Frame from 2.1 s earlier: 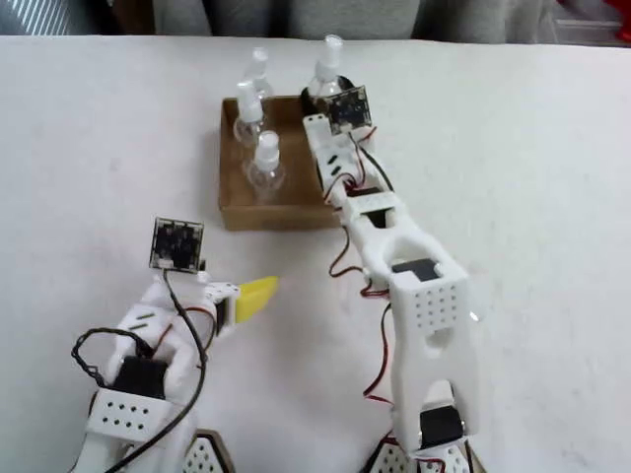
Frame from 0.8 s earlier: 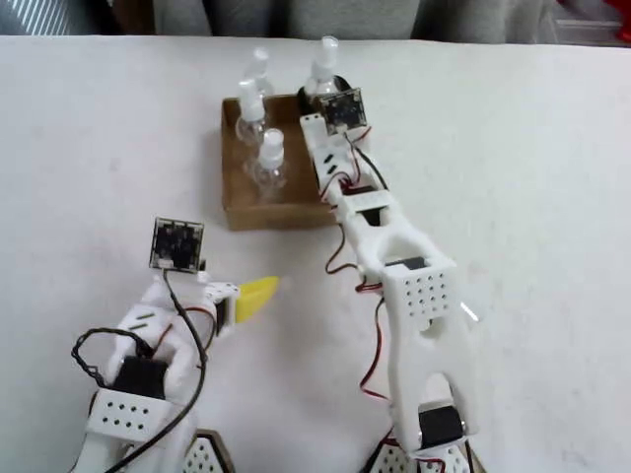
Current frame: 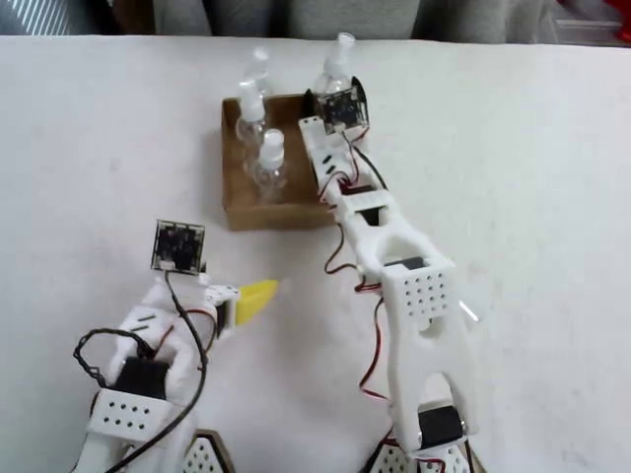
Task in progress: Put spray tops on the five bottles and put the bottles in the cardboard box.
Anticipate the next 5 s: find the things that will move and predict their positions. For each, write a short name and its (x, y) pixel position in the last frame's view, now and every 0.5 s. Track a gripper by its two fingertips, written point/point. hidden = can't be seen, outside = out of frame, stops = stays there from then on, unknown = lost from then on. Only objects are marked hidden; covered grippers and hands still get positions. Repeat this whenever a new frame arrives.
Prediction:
clear bottle with white spray top: (333, 87) (334, 95) (334, 104) (335, 108) stops
right gripper: (309, 90)/(355, 77) (311, 92)/(363, 81) (313, 95)/(371, 85) (312, 91)/(375, 85) (312, 86)/(377, 81) (318, 71)/(383, 68) (329, 52)/(396, 51) (340, 32)/(410, 33) (372, 53)/(444, 51) (434, 133)/(508, 123) (434, 271)/(488, 232)

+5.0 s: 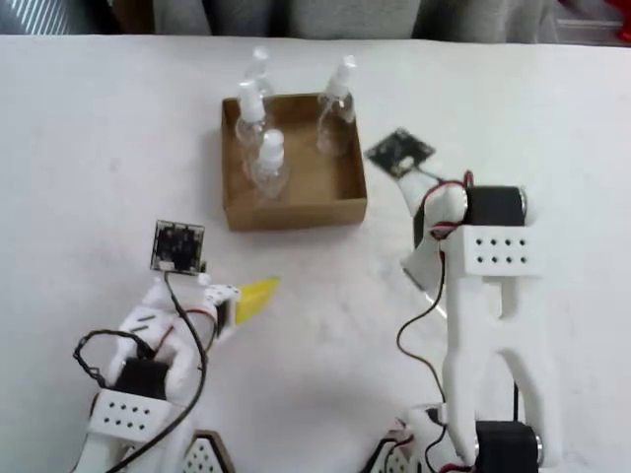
clear plastic bottle: (444, 295) (444, 295) (444, 295) (444, 295) (444, 295) (511, 307) hidden hidden hidden hidden hidden
right gripper: (434, 271)/(488, 232) (424, 305)/(471, 268) (414, 307)/(461, 270) (414, 307)/(456, 272) (414, 305)/(454, 274) (485, 301)/(534, 291) (523, 301)/(574, 310) (525, 298)/(576, 309) (524, 295)/(575, 310) (523, 292)/(574, 310) (522, 289)/(573, 309)

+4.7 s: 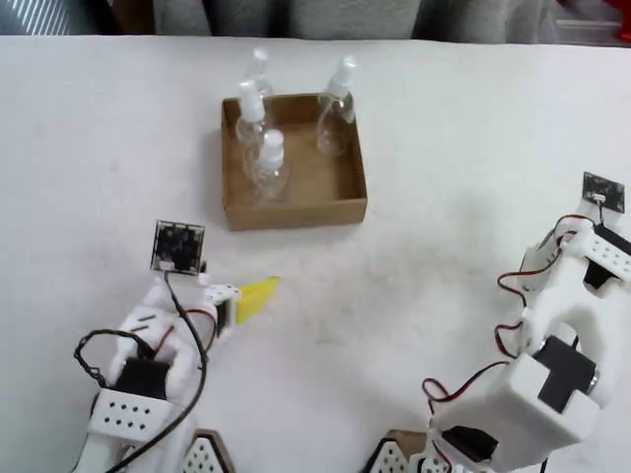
clear plastic bottle: hidden hidden hidden hidden (519, 310) (501, 335) stops
left gripper: (204, 261)/(280, 277) (204, 261)/(280, 277) (204, 261)/(280, 277) (193, 259)/(270, 270) (141, 251)/(217, 242) (99, 254)/(149, 243) (128, 295)/(181, 287) (148, 322)/(200, 319) (149, 327)/(201, 326) stops
right gripper: (523, 291)/(574, 310) (521, 288)/(572, 308) (521, 284)/(570, 304) (513, 283)/(562, 301) (478, 304)/(532, 318) (458, 317)/(513, 333) stops

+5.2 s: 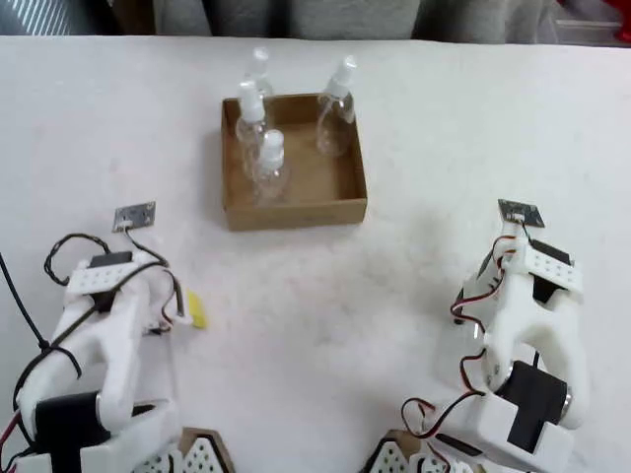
clear plastic bottle: (503, 336) (503, 336) (504, 333) (508, 317) hidden (501, 171) (434, 189) (366, 207) (309, 228) (289, 257) (280, 269)
left gripper: (152, 329)/(204, 327) (148, 313)/(194, 310) (149, 303)/(190, 299) (154, 303)/(189, 299) (154, 304)/(183, 300) (153, 303)/(183, 299) (151, 302)/(180, 298) (149, 301)/(177, 297) (138, 280)/(165, 275) (87, 178)/(115, 167) (94, 92)/(137, 81)
right gripper: (458, 322)/(513, 337) (458, 322)/(513, 337) (460, 319)/(514, 333) (472, 291)/(525, 303) (490, 228)/(544, 232) (475, 158)/(530, 168) (405, 181)/(462, 182) (335, 204)/(394, 195) (275, 229)/(334, 211) (255, 262)/(301, 236) (245, 278)/(288, 248)

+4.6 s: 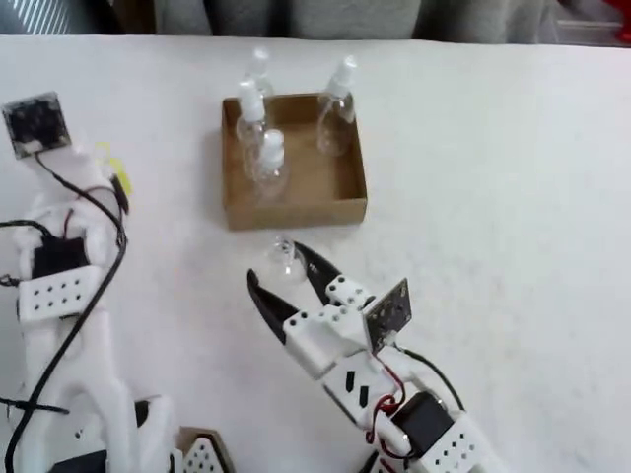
clear plastic bottle: (285, 263) (279, 271) (274, 277) (274, 277) (274, 277) (274, 277) (274, 277) (274, 277) (278, 275) stops
white spray top with tube: hidden hidden (156, 28) (211, 54) (215, 105) (219, 155) (212, 165) (220, 168) (237, 185) (251, 198) (263, 213)
left gripper: (77, 158)/(104, 146) (99, 76)/(145, 65) (133, 16)/(191, 6) (200, 51)/(246, 40) (202, 99)/(248, 90) (204, 147)/(250, 141) (192, 155)/(241, 148) (204, 162)/(250, 158) (224, 177)/(264, 174) (239, 193)/(277, 192) (251, 209)/(288, 211)
right gripper: (250, 269)/(295, 241) (244, 280)/(287, 250) (239, 289)/(280, 257) (239, 288)/(280, 257) (239, 288)/(280, 258) (239, 289)/(280, 258) (239, 289)/(280, 257) (239, 288)/(280, 257) (243, 287)/(284, 254) stops

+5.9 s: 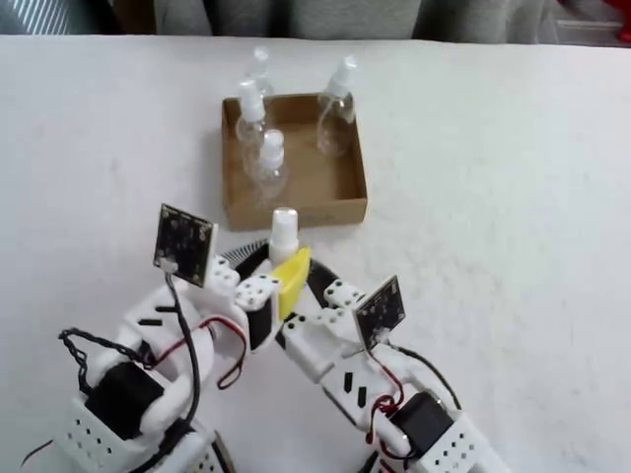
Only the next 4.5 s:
clear plastic bottle: (283, 273) (287, 272) (289, 270) (288, 271) (290, 271) (292, 270) (293, 268) (293, 268) (293, 268) (305, 259)
white spray top with tube: (284, 241) (291, 245) (296, 249) (293, 253) (297, 253) (302, 252) (307, 252) (308, 252) (308, 253) (321, 245)
left gripper: (272, 239)/(309, 246) (280, 241)/(317, 251) (285, 238)/(321, 254) (282, 241)/(326, 263) (279, 234)/(355, 290) (273, 229)/(357, 298) (275, 218)/(361, 301) (229, 197)/(332, 281) (145, 185)/(267, 233) (129, 203)/(215, 209)
right gripper: (249, 281)/(299, 253) (252, 278)/(303, 252) (255, 275)/(306, 251) (254, 276)/(304, 251) (255, 273)/(309, 251) (256, 269)/(314, 250) (259, 268)/(319, 254) (259, 268)/(319, 254) (259, 269)/(319, 255) (274, 257)/(333, 247)

